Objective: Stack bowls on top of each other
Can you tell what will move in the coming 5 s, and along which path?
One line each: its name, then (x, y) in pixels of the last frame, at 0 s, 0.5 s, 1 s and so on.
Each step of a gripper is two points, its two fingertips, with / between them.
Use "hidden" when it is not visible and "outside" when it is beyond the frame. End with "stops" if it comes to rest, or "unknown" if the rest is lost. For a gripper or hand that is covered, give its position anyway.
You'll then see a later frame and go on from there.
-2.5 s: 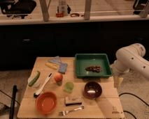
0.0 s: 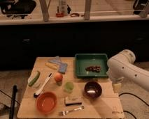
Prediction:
robot's right gripper: (115, 91)/(107, 74) (114, 93)/(105, 76) (114, 95)/(103, 79) (114, 96)/(102, 81) (114, 97)/(101, 82) (114, 97)/(100, 83) (114, 97)/(99, 85) (114, 97)/(98, 86) (115, 97)/(98, 87) (115, 97)/(98, 88) (112, 97)/(95, 90)

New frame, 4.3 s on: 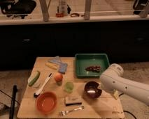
dark purple bowl: (93, 90) (93, 90) (91, 89) (90, 89) (88, 88) (87, 87) (86, 87) (83, 87) (79, 88) (75, 89) (71, 90)
robot's right gripper: (115, 97)/(98, 88) (113, 96)/(96, 89) (109, 97)/(93, 91) (104, 95)/(97, 93) (101, 94)/(100, 93) (100, 92)/(99, 92) (93, 89)/(93, 89) (89, 89)/(88, 88) (84, 88)/(83, 88) (78, 88)/(77, 88) (72, 90)/(70, 90)

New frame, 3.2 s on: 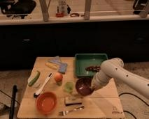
dark purple bowl: (85, 87) (81, 87) (77, 88) (73, 89) (70, 90) (66, 91) (62, 91) (58, 92) (54, 93) (50, 94) (47, 95)
robot's right gripper: (92, 89)/(91, 89) (86, 88)/(85, 88) (81, 88)/(79, 88) (76, 89)/(75, 89) (71, 91)/(70, 91) (67, 92)/(66, 92) (63, 93)/(62, 93) (61, 93)/(59, 93) (58, 94)/(57, 94) (57, 94)/(56, 94) (55, 94)/(54, 94)

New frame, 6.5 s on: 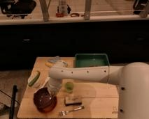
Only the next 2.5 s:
dark purple bowl: (43, 98) (45, 99) (46, 101) (47, 101) stops
robot's right gripper: (58, 94)/(43, 99) (58, 93)/(42, 99) (57, 92)/(41, 98) (57, 90)/(40, 96) stops

